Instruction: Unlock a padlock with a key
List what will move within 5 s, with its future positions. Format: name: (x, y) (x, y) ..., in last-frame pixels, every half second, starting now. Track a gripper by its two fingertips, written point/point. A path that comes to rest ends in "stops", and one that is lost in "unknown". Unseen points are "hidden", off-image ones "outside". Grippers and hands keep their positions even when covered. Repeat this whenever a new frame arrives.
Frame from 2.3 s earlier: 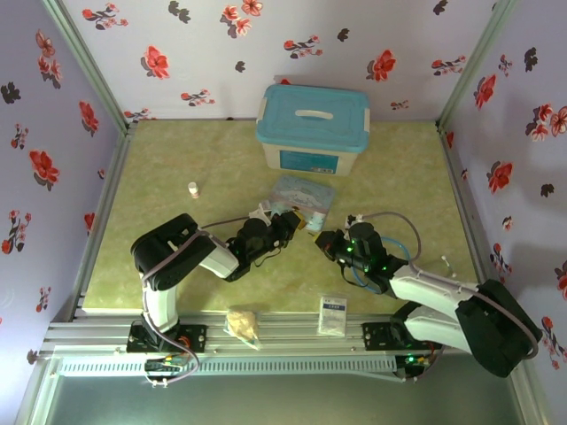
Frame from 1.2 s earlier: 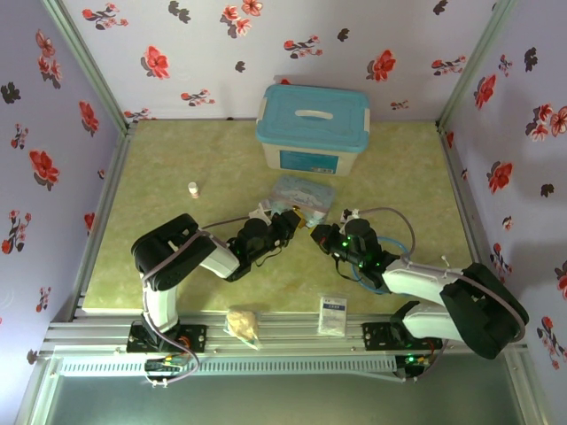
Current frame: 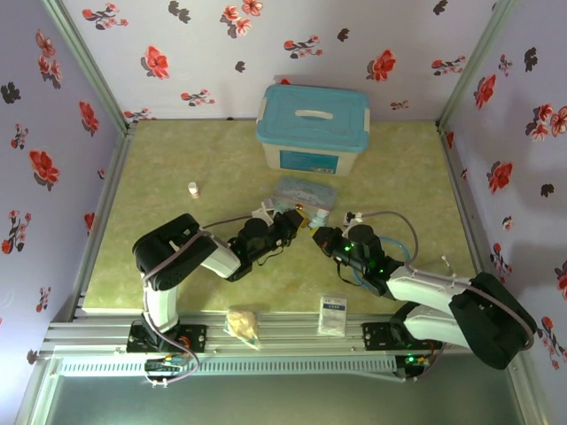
small brass padlock: (299, 209) (299, 208) (299, 206) (299, 203) (298, 203) (295, 205) (294, 218) (295, 226) (295, 228) stops
small metal key: (311, 228) (309, 227) (310, 225) (311, 223) (311, 222) (307, 222) (305, 228) (303, 232) (303, 234) stops
robot's left gripper: (307, 216)/(307, 214) (306, 215)/(306, 213) (306, 214)/(306, 213) (310, 212)/(310, 210) (306, 210)/(307, 208) (304, 210)/(304, 208) (299, 222)/(299, 220) stops
robot's right gripper: (313, 230)/(313, 230) (312, 229)/(313, 229) (313, 226)/(313, 227) (317, 224)/(317, 224) (313, 222)/(313, 222) (310, 222)/(310, 222) (305, 232)/(306, 232) (304, 233)/(305, 234) (307, 236)/(307, 236) (307, 239)/(308, 239) (303, 239)/(303, 239)

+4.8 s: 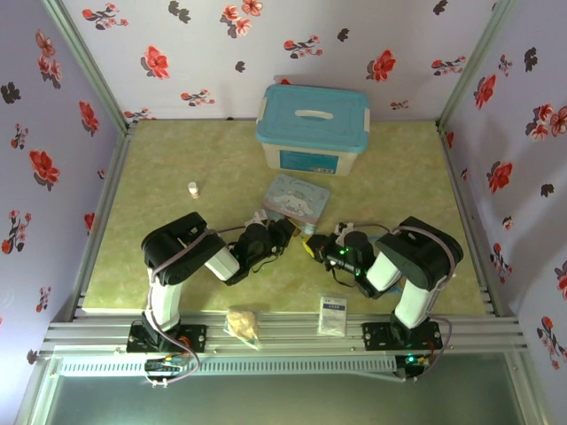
small brass padlock: (295, 231) (295, 231) (294, 231) (292, 230) (293, 229) (298, 233) (299, 236) (295, 241) (292, 243) (289, 245) (288, 246)
small metal key: (300, 237) (302, 237) (301, 237) (299, 234) (299, 234) (307, 240) (314, 237) (318, 246) (309, 248) (297, 246) (292, 251)
robot's left gripper: (298, 227)/(299, 225) (298, 226)/(299, 224) (298, 227)/(299, 225) (294, 225)/(295, 223) (293, 223)/(294, 221) (303, 230)/(303, 228) (302, 232)/(303, 231) (298, 236)/(300, 235) (285, 235)/(293, 229) (294, 222)/(300, 222) (300, 226)/(301, 226)
robot's right gripper: (304, 239)/(304, 240) (305, 237)/(305, 238) (305, 237)/(305, 237) (300, 236)/(301, 236) (296, 236)/(297, 237) (301, 245)/(301, 245) (312, 246)/(312, 246) (318, 253)/(318, 253) (309, 250)/(310, 250) (294, 243)/(294, 243) (293, 242)/(294, 242)

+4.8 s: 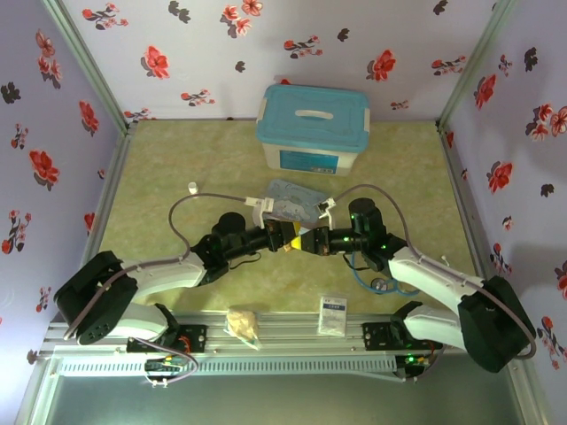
small metal key: (290, 245) (295, 259) (300, 272) hidden hidden hidden hidden (298, 255) (299, 250) hidden hidden
robot's left gripper: (299, 224)/(301, 225) (296, 223)/(296, 223) (278, 205)/(278, 205) (271, 231)/(273, 231) (269, 236)/(270, 236) (268, 234)/(269, 233) (270, 233)/(273, 232) (288, 243)/(294, 243) (295, 243)/(300, 238) (297, 246)/(298, 237) (291, 243)/(291, 232)
robot's right gripper: (293, 241)/(293, 241) (293, 236)/(299, 237) (291, 213)/(299, 218) (307, 259)/(324, 259) (299, 279)/(312, 276) (301, 278)/(306, 276) (308, 270)/(309, 270) (303, 258)/(304, 258) (311, 245)/(311, 245) (307, 239)/(307, 238) (303, 240)/(303, 240)

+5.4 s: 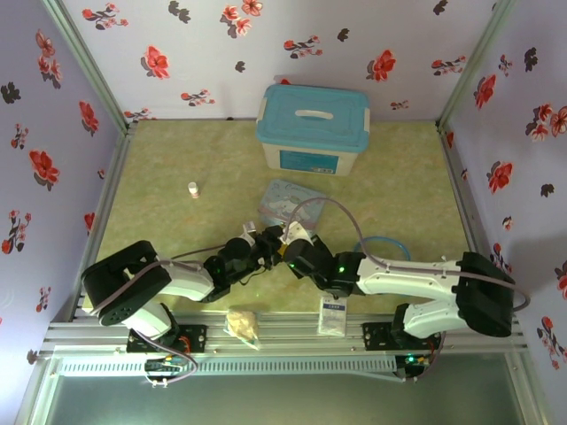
small metal key: hidden hidden hidden (290, 242) (282, 228) (281, 227) (280, 224) (283, 224) hidden hidden hidden
robot's left gripper: (292, 239)/(291, 231) (291, 239)/(291, 232) (292, 237)/(292, 237) (284, 230)/(284, 230) (283, 218)/(283, 218) (282, 210)/(282, 210) (282, 210)/(282, 210) (273, 212)/(278, 210) (275, 218)/(280, 213) (284, 229)/(288, 221) (287, 231)/(291, 220)
robot's right gripper: (297, 243)/(297, 243) (297, 245)/(298, 245) (295, 245)/(296, 244) (300, 237)/(324, 227) (284, 224)/(290, 225) (283, 225)/(285, 225) (283, 223)/(283, 223) (287, 223)/(287, 223) (290, 232)/(291, 232) (301, 239)/(301, 239) (297, 236)/(298, 236)

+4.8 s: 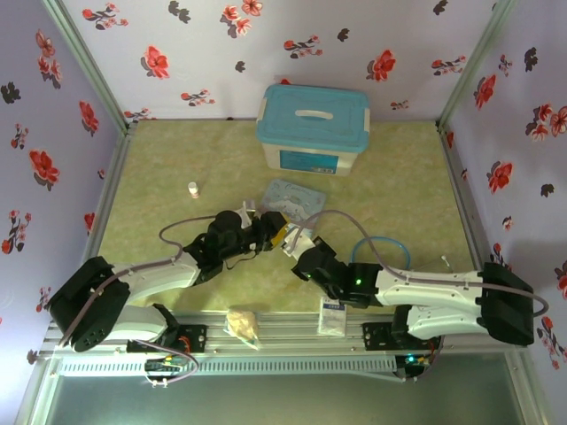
robot's left gripper: (287, 229)/(290, 219) (286, 233)/(290, 222) (287, 229)/(287, 228) (288, 227)/(288, 227) (289, 212)/(289, 212) (285, 206)/(285, 206) stops
robot's right gripper: (297, 241)/(298, 240) (294, 234)/(295, 233) (288, 237)/(288, 237) (288, 237)/(308, 222) (295, 212)/(301, 214) (291, 215)/(291, 216) stops

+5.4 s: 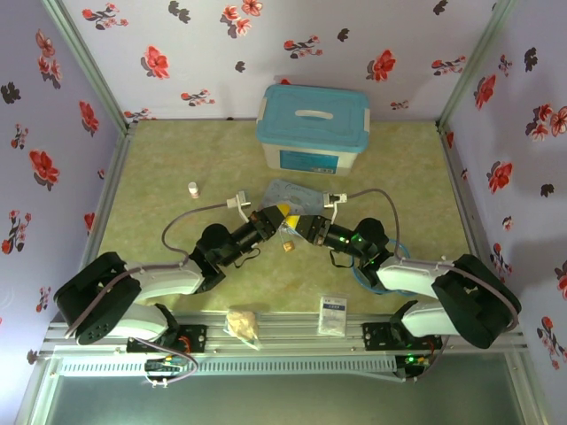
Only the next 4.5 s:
small metal key: (284, 220) (287, 221) (305, 227) (309, 234) (314, 241) (312, 246) (303, 249) (303, 245) (299, 241) (298, 241)
robot's left gripper: (289, 207)/(289, 207) (281, 212)/(285, 206) (274, 231)/(288, 226) (279, 243)/(295, 241) (287, 242)/(296, 241) (293, 240)/(296, 240) (292, 236)/(294, 234) (289, 232)/(290, 231) (293, 231)/(294, 230) (294, 228)/(295, 227)
robot's right gripper: (288, 217)/(288, 217) (291, 220)/(291, 220) (309, 225)/(309, 225) (322, 238)/(323, 238) (326, 240)/(326, 240) (317, 246)/(318, 246) (308, 249)/(308, 249) (307, 244)/(307, 244) (301, 242)/(301, 243) (299, 240)/(299, 241)

